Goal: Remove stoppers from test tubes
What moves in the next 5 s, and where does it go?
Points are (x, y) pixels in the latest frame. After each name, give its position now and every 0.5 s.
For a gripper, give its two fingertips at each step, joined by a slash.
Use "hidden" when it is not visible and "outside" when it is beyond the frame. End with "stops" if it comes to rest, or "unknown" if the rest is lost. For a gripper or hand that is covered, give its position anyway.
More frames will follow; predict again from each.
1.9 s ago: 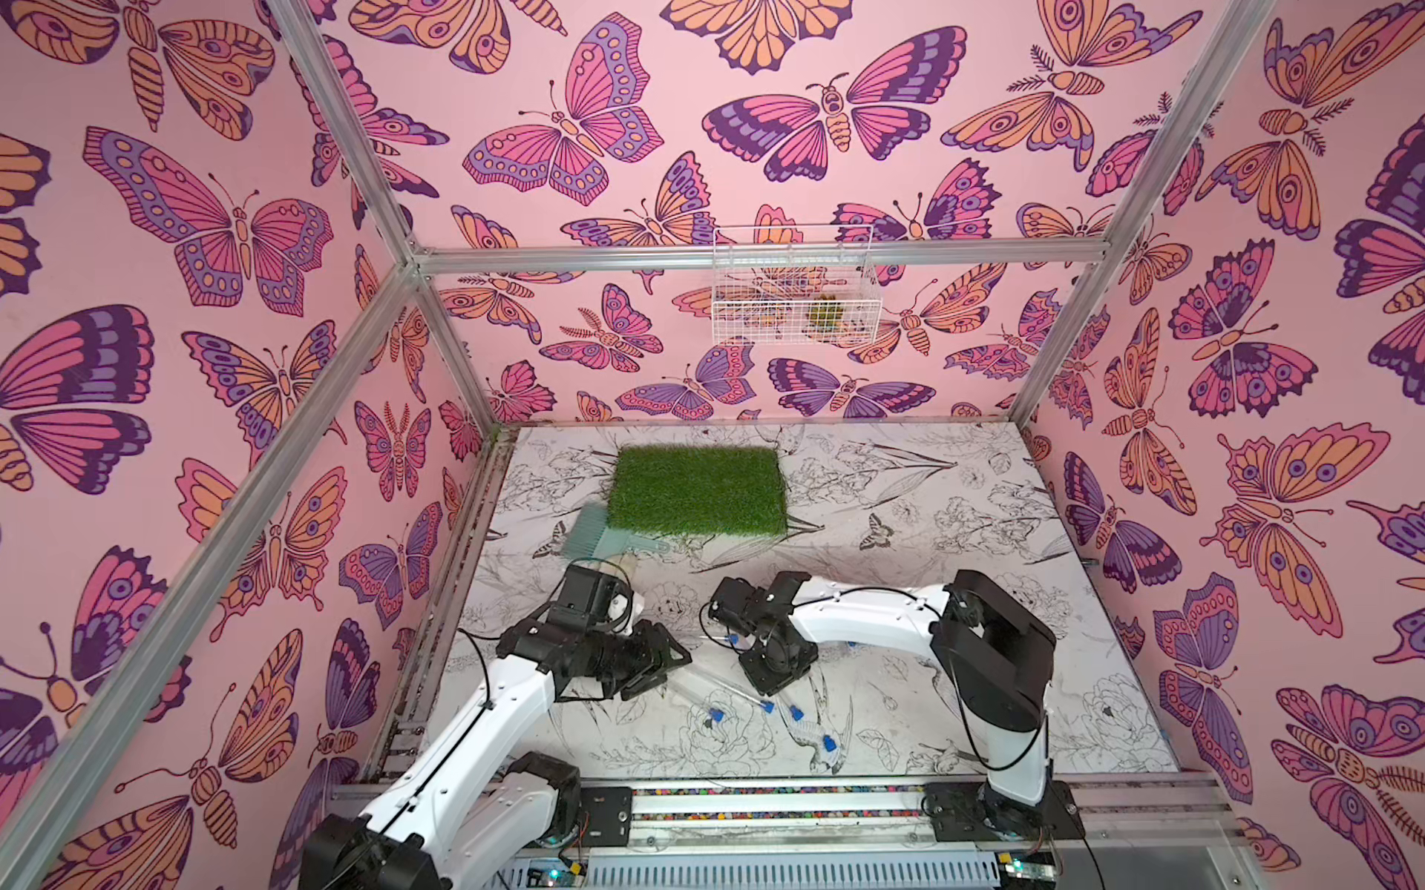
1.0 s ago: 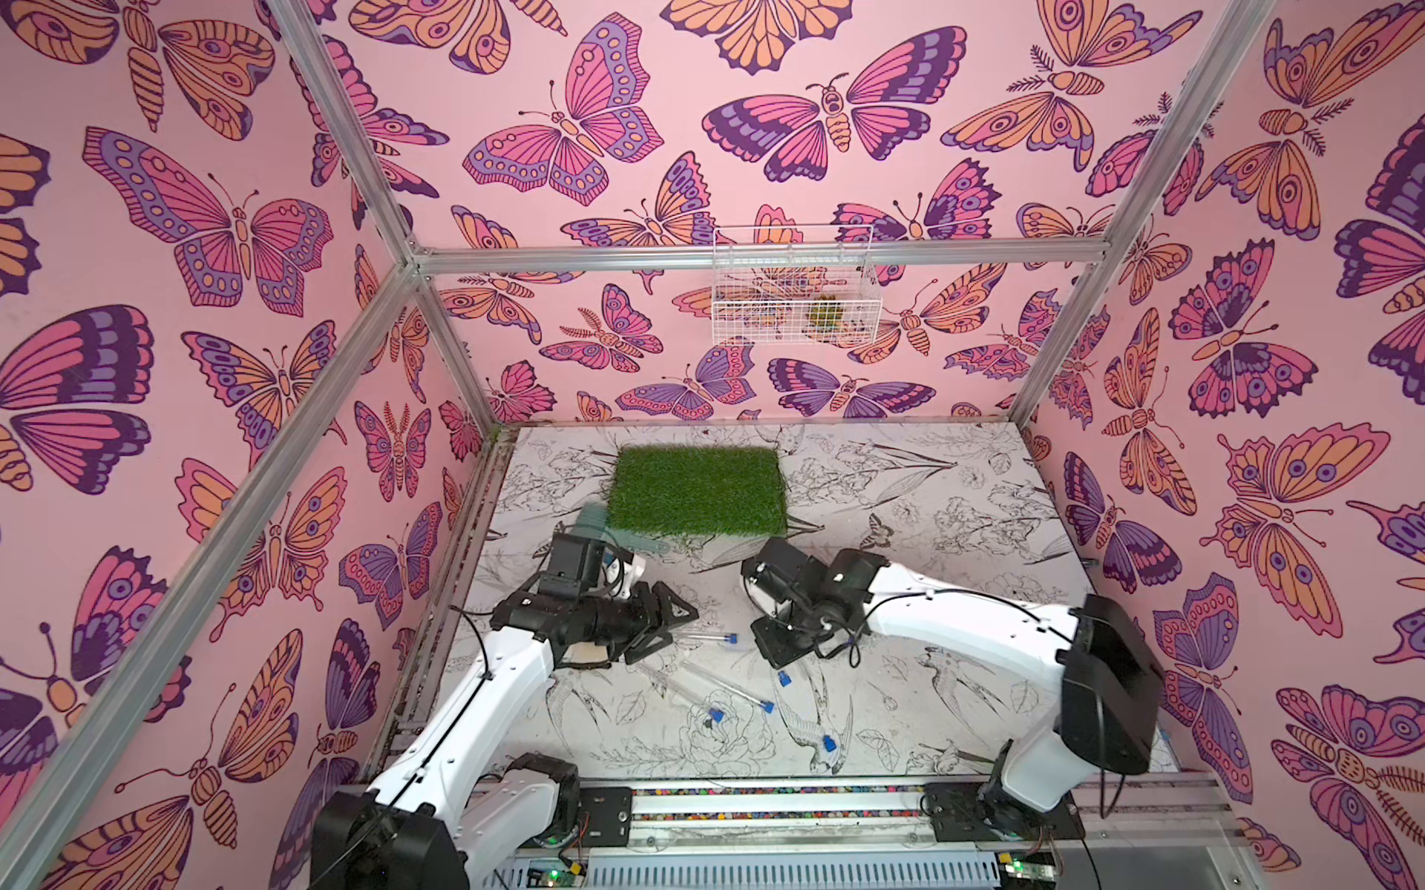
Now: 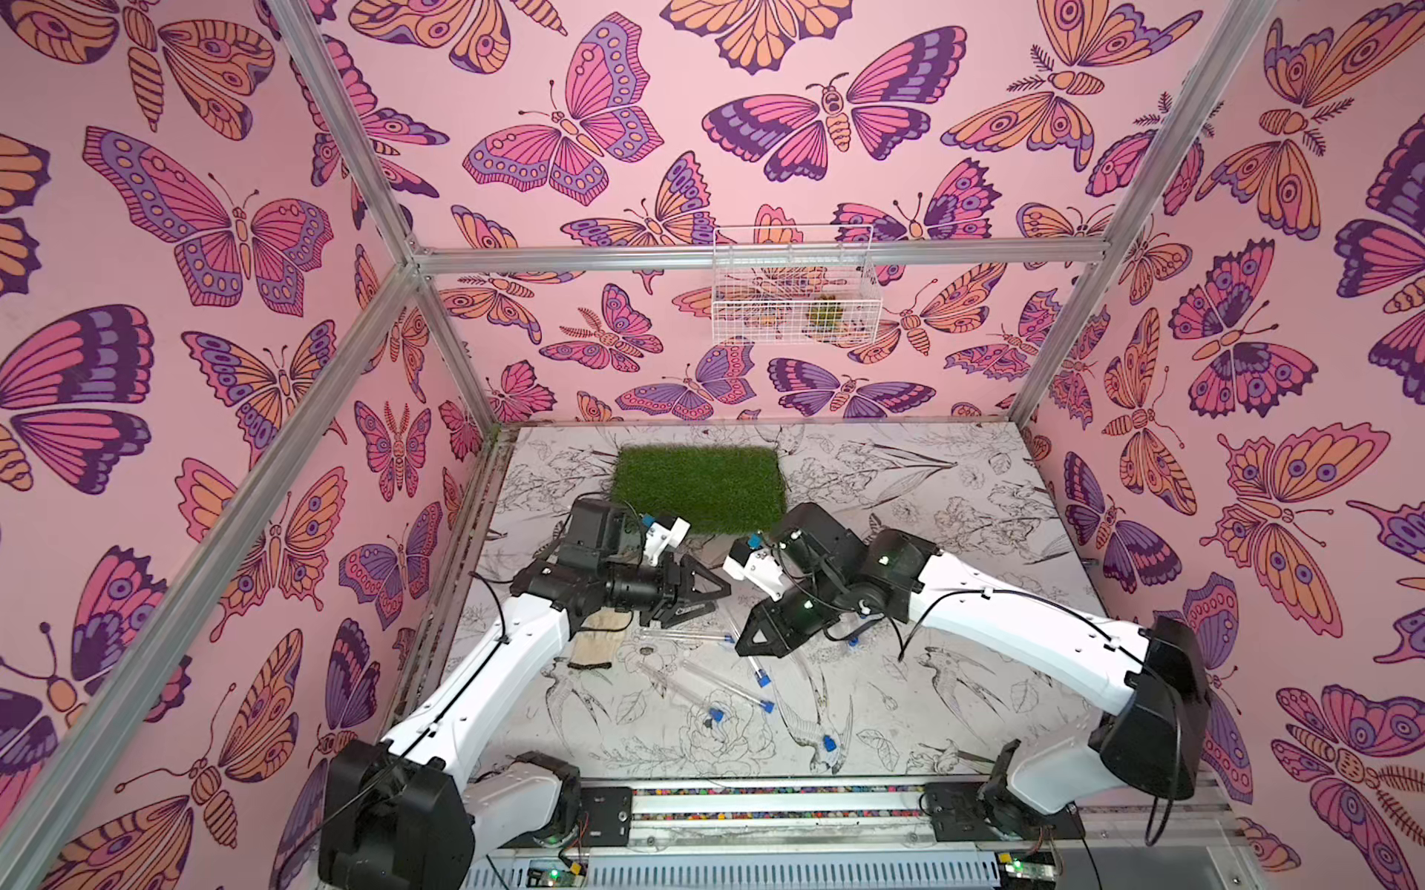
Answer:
clear test tube: (746, 641) (739, 639) (738, 635) (734, 629) (738, 583) (737, 556) (729, 546) stops
blue stopper: (762, 679) (757, 676) (756, 673) (753, 667) (767, 612) (772, 581) (767, 569) stops
robot's left gripper: (715, 605)/(730, 590) (717, 601)/(729, 592) (724, 594)/(729, 591) (721, 592)/(726, 589) (721, 543)/(724, 538) (714, 529)/(715, 523) (703, 526)/(704, 520) stops
robot's right gripper: (738, 651)/(743, 647) (734, 649)/(739, 646) (731, 648)/(737, 645) (749, 618)/(767, 610) (780, 594)/(801, 599) (765, 578)/(784, 588) (758, 567)/(768, 576) (749, 567)/(759, 576) stops

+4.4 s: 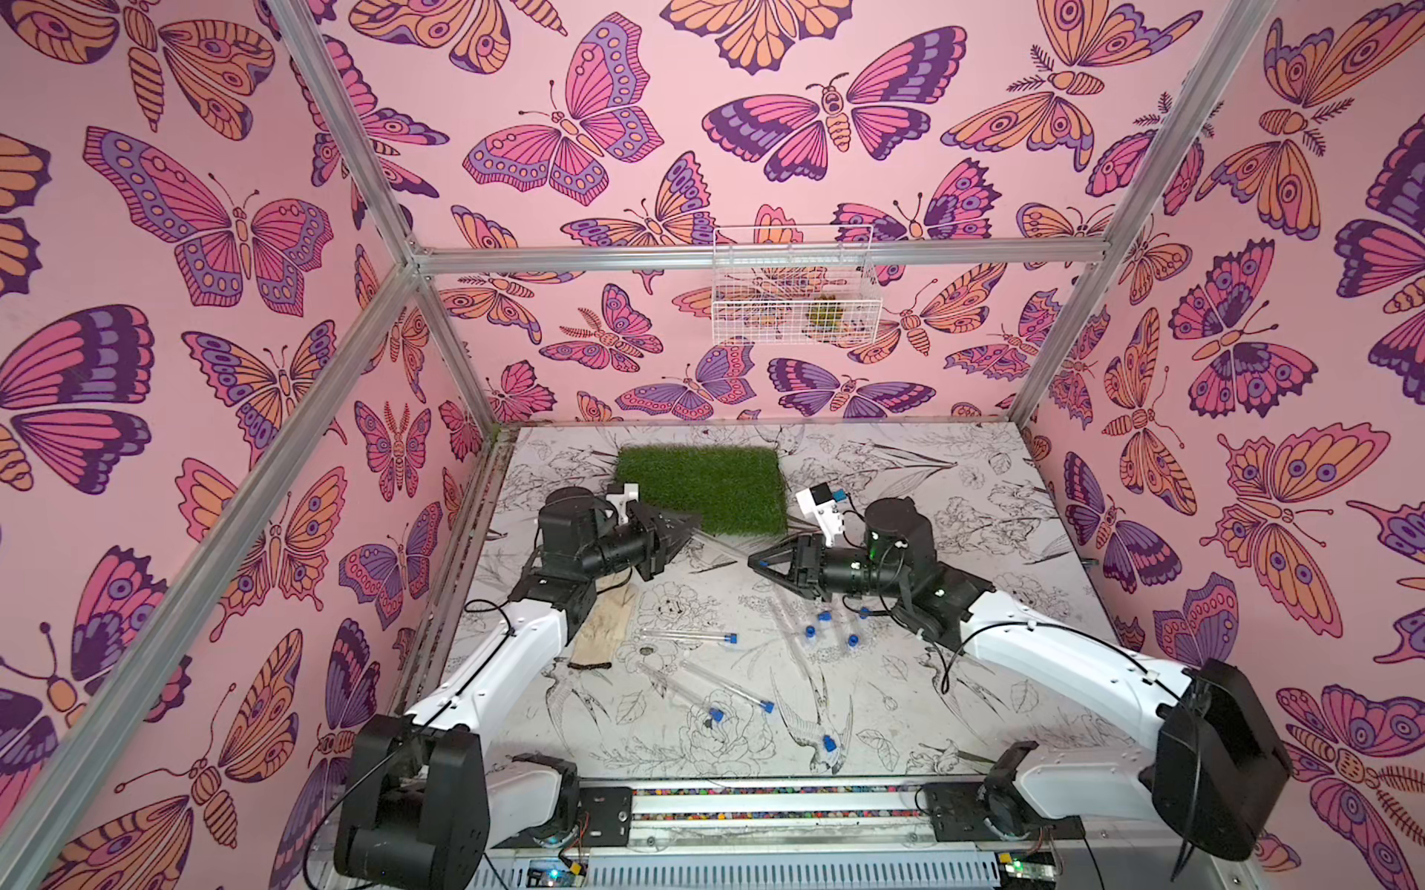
clear test tube: (724, 541) (724, 547) (724, 553) (724, 558) (706, 556) (701, 578) (755, 634) (757, 643) (759, 652) stops
blue stopper: (762, 563) (763, 567) (764, 572) (766, 576) (779, 581) (795, 594) hidden hidden (784, 688) stops
robot's left gripper: (699, 524)/(699, 518) (698, 529)/(699, 523) (698, 530)/(698, 523) (696, 545)/(697, 539) (678, 540)/(678, 533) (676, 560)/(678, 553) (742, 620)/(747, 616) (745, 635)/(751, 631) stops
robot's right gripper: (750, 561)/(755, 567) (753, 566)/(757, 569) (754, 565)/(757, 568) (759, 574)/(761, 577) (773, 578)/(776, 581) (788, 593)/(792, 595) (796, 660)/(802, 660) (796, 694)/(803, 693) (777, 688)/(793, 685) (774, 669)/(794, 665) (791, 650)/(816, 645)

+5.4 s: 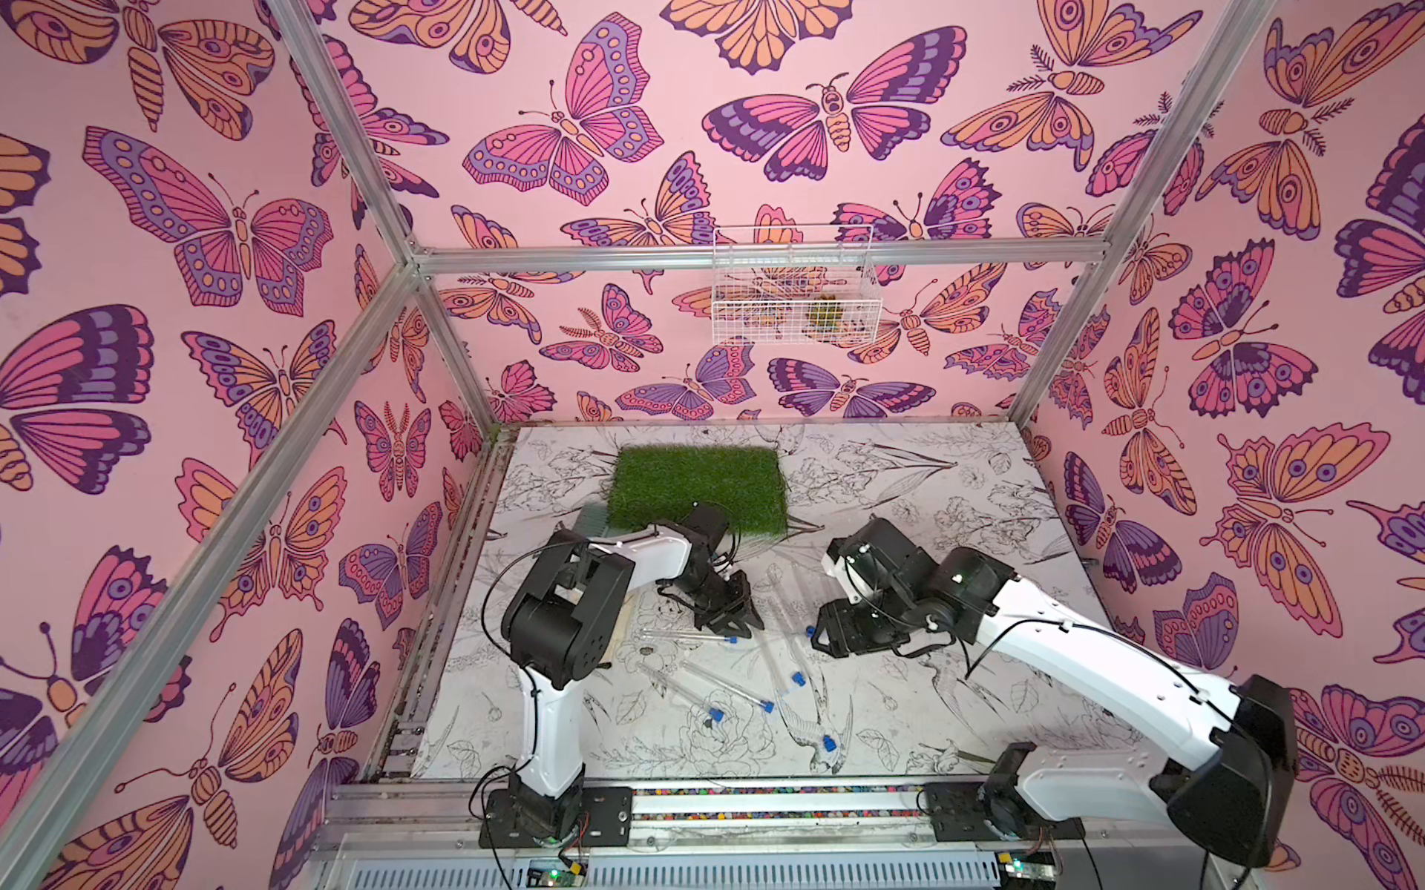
clear test tube: (688, 636) (688, 636) (688, 636) (688, 636) (688, 636) (688, 636) (688, 636) (688, 636) (688, 636) (695, 635) (717, 630)
robot's left gripper: (753, 637)/(765, 629) (753, 636)/(766, 627) (752, 612)/(769, 602) (696, 612)/(713, 599) (658, 635)/(675, 620) (653, 644)/(672, 628) (651, 649)/(670, 633) (650, 655)/(669, 639) (647, 659)/(667, 642) (645, 659)/(665, 641) (659, 642)/(676, 624)
robot's right gripper: (813, 643)/(843, 639) (825, 650)/(856, 647) (814, 657)/(845, 650) (772, 641)/(800, 628) (721, 669)/(745, 643) (709, 658)/(731, 630) (710, 656)/(730, 628) (708, 647)/(719, 631) (707, 642)/(712, 635) (711, 647)/(716, 641) (728, 645)/(734, 641)

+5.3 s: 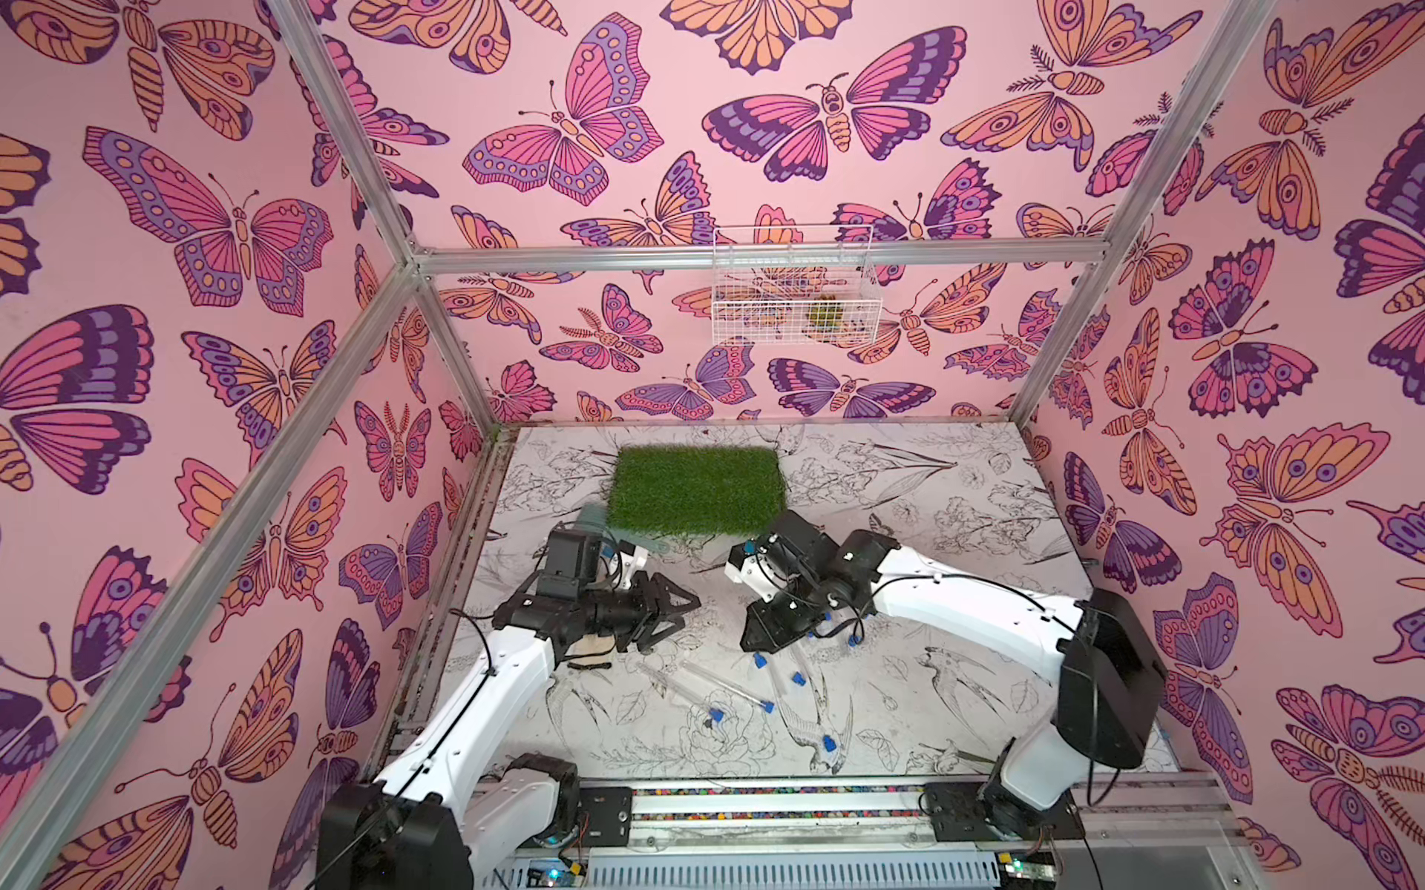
clear test tube: (735, 627) (732, 628) (729, 629) (724, 631) (721, 633) (719, 623) (718, 605) (717, 588) stops
blue stopper: (759, 659) (755, 663) (751, 667) (746, 669) (741, 671) (744, 656) (750, 632) (757, 608) stops
robot's left gripper: (684, 622)/(699, 602) (705, 603)/(719, 585) (709, 596)/(719, 583) (709, 592)/(714, 587) (706, 597)/(710, 592) (697, 579)/(701, 574) (691, 572)/(694, 565) (686, 566)/(687, 560) stops
robot's right gripper: (743, 647)/(749, 644) (742, 656)/(748, 653) (733, 653)/(738, 651) (730, 653)/(736, 650) (733, 642)/(753, 630) (787, 608)/(815, 605) (777, 589)/(796, 600) (756, 591)/(772, 603) (751, 596)/(759, 603) stops

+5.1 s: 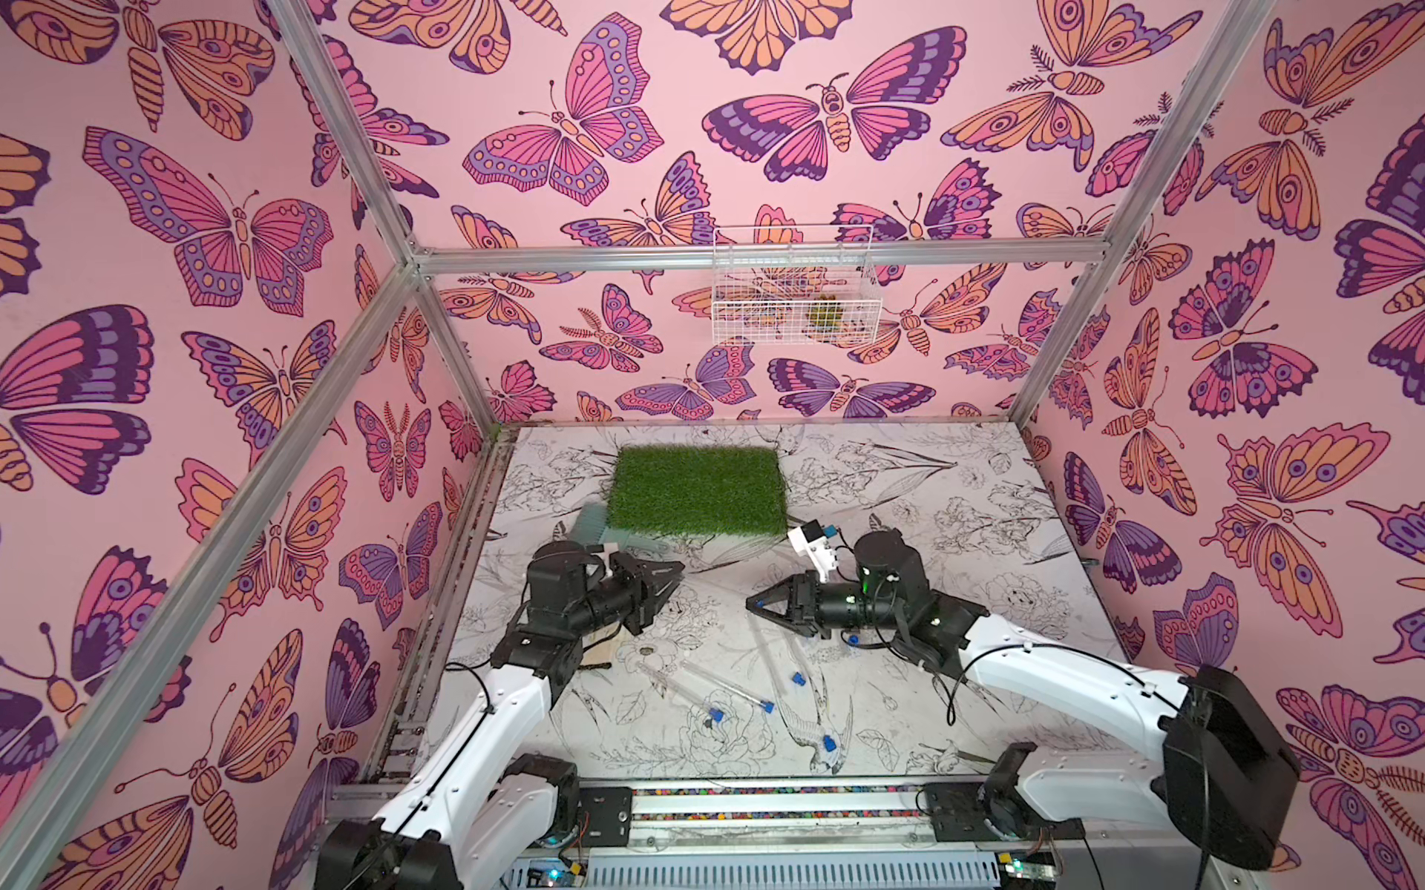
clear test tube: (712, 587) (715, 590) (719, 596) (708, 595) (699, 608) (699, 624) (699, 620) (699, 617) (706, 618) (715, 620) (720, 622)
blue stopper: (757, 605) (759, 607) (764, 614) (774, 621) (781, 625) hidden hidden hidden hidden (737, 670) (732, 675)
robot's left gripper: (682, 573)/(682, 566) (683, 575)/(683, 567) (685, 583)/(686, 575) (669, 579)/(670, 571) (668, 597)/(672, 590) (670, 612)/(675, 607) (673, 607)/(678, 602) (676, 604)/(681, 600) (682, 604)/(687, 599) (695, 606)/(700, 602) (699, 607)/(709, 599)
robot's right gripper: (747, 604)/(752, 608) (752, 607)/(756, 609) (757, 615)/(760, 617) (767, 619)/(771, 621) (771, 617)/(775, 617) (734, 641)/(742, 639) (728, 650)/(735, 646) (727, 649)/(736, 644) (726, 652)/(744, 641) (742, 622)/(766, 608) (783, 650)/(812, 637)

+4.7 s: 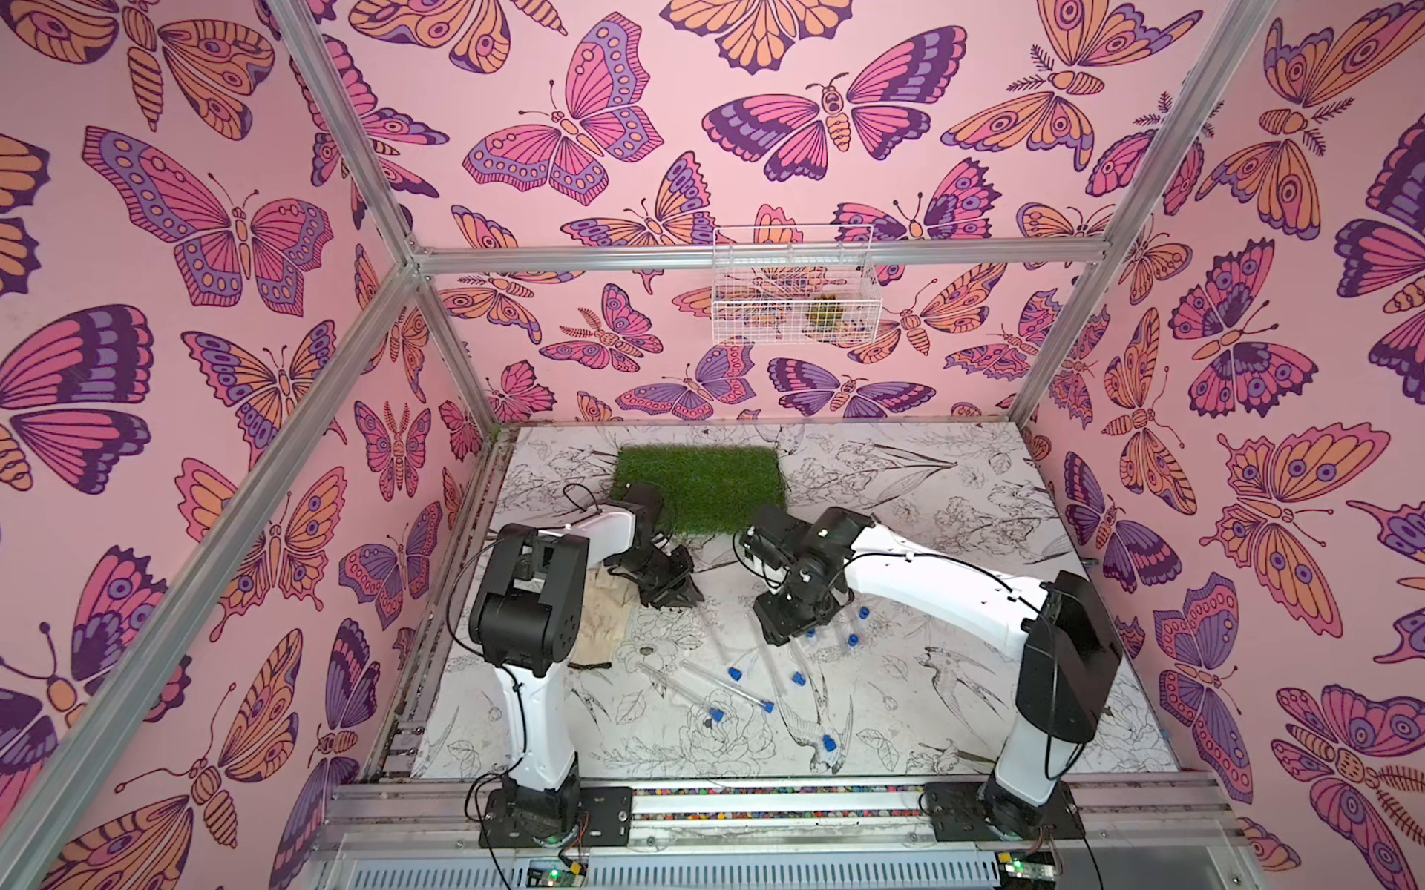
robot's left gripper: (699, 605)/(704, 601) (699, 607)/(711, 598) (698, 606)/(715, 593) (694, 582)/(711, 568) (682, 585)/(700, 571) (658, 639)/(677, 625) (649, 646)/(669, 629) (647, 653)/(667, 635) (646, 662)/(665, 644) (646, 663)/(664, 644) (652, 649)/(673, 629)
robot's right gripper: (767, 640)/(793, 627) (789, 649)/(818, 635) (788, 643)/(820, 629) (782, 640)/(813, 626) (758, 663)/(788, 644) (737, 700)/(762, 676) (734, 709)/(757, 685) (743, 706)/(760, 687) (746, 705)/(755, 693) (746, 702)/(751, 695) (752, 686)/(758, 680)

